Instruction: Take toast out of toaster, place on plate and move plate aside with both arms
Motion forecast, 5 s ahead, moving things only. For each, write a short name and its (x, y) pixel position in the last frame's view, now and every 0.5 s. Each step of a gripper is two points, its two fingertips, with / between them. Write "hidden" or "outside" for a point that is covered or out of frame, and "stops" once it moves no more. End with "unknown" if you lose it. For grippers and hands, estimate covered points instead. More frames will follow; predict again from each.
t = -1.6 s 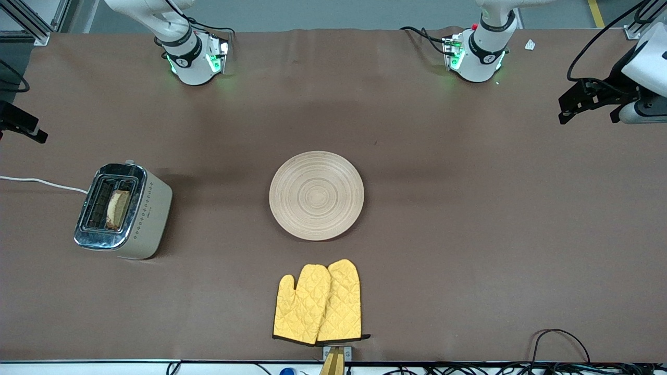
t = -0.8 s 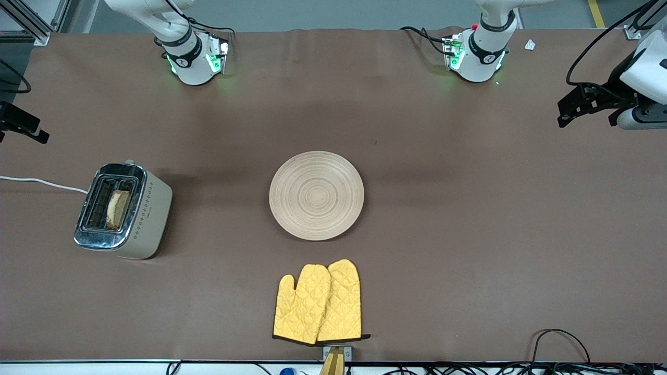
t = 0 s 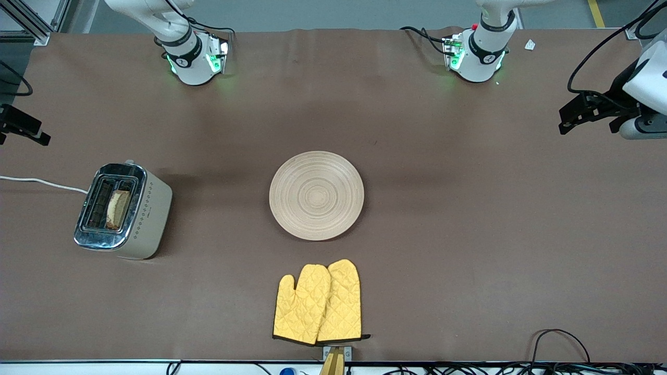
slice of toast: (118, 210) (118, 210) (118, 210) (118, 210) (113, 210) (110, 207) (167, 201) (245, 196) (302, 193) (323, 195) (313, 199)
robot's right gripper: (5, 140)/(47, 141) (55, 188)/(92, 189) (87, 208)/(120, 209) (105, 207)/(123, 207) (110, 208)/(114, 208) (85, 200)/(90, 200) (154, 193)/(157, 192) (239, 193)/(242, 192) (293, 190)/(295, 190) (314, 191)/(317, 191) (279, 203)/(294, 201)

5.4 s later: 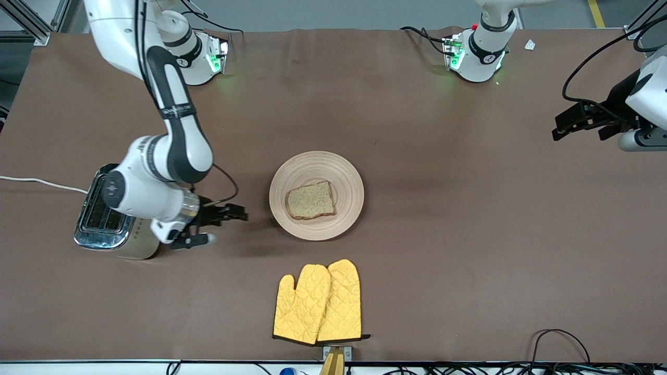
slice of toast: (311, 201) (311, 201) (311, 201) (311, 201) (311, 201) (311, 201) (311, 201) (311, 201) (311, 199) (325, 220) (368, 239)
round wooden plate: (317, 195) (317, 195) (317, 195) (317, 195) (317, 195) (317, 195) (317, 195) (317, 195) (317, 195) (330, 216) (374, 234)
robot's left gripper: (555, 137)/(598, 136) (512, 148)/(545, 152) (459, 167)/(483, 176) (420, 191)/(440, 201) (386, 194)/(404, 204) (362, 193)/(371, 200) (353, 190)/(358, 195) (353, 191)/(356, 193) (355, 193)/(356, 194) (368, 209)/(369, 209) (415, 227)/(416, 227)
robot's right gripper: (221, 223)/(246, 218) (131, 222)/(162, 219) (70, 200)/(107, 197) (34, 184)/(74, 181) (17, 177)/(57, 173) (12, 176)/(54, 172) (17, 172)/(58, 168) (23, 161)/(64, 162) (7, 156)/(49, 159) (9, 157)/(51, 159) (12, 152)/(53, 155)

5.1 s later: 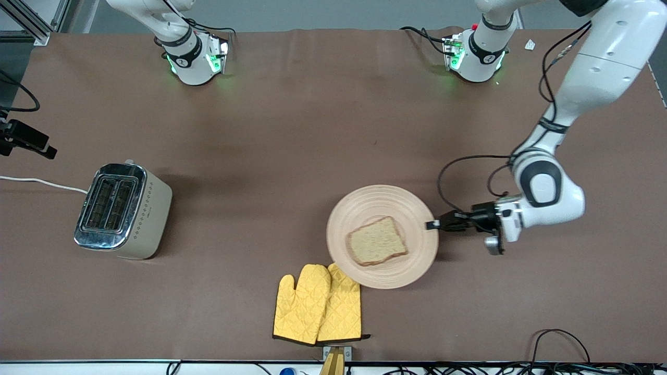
slice of toast: (376, 242) (432, 236) (488, 230) (514, 225) (520, 219) (512, 217) (497, 217) (488, 220) stops
round wooden plate: (382, 236) (438, 231) (494, 225) (519, 219) (525, 214) (517, 212) (503, 213) (495, 216) stops
robot's left gripper: (428, 227)/(429, 228) (499, 221)/(499, 222) (541, 214)/(541, 214) (563, 208)/(563, 208) (567, 201)/(567, 201) (551, 200)/(551, 201) (533, 203)/(532, 204) (549, 213)/(548, 218) (570, 225)/(578, 231) (565, 215)/(579, 220) (544, 199)/(568, 207)

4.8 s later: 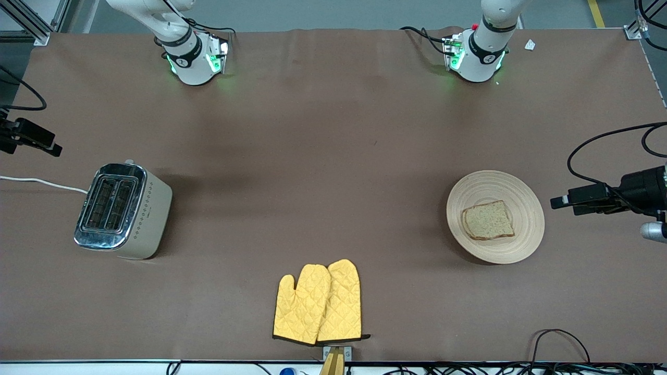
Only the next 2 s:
robot's left gripper: (553, 205)/(573, 211) (522, 193)/(550, 200) (500, 161)/(538, 165) (527, 130)/(573, 133) (538, 112)/(584, 114)

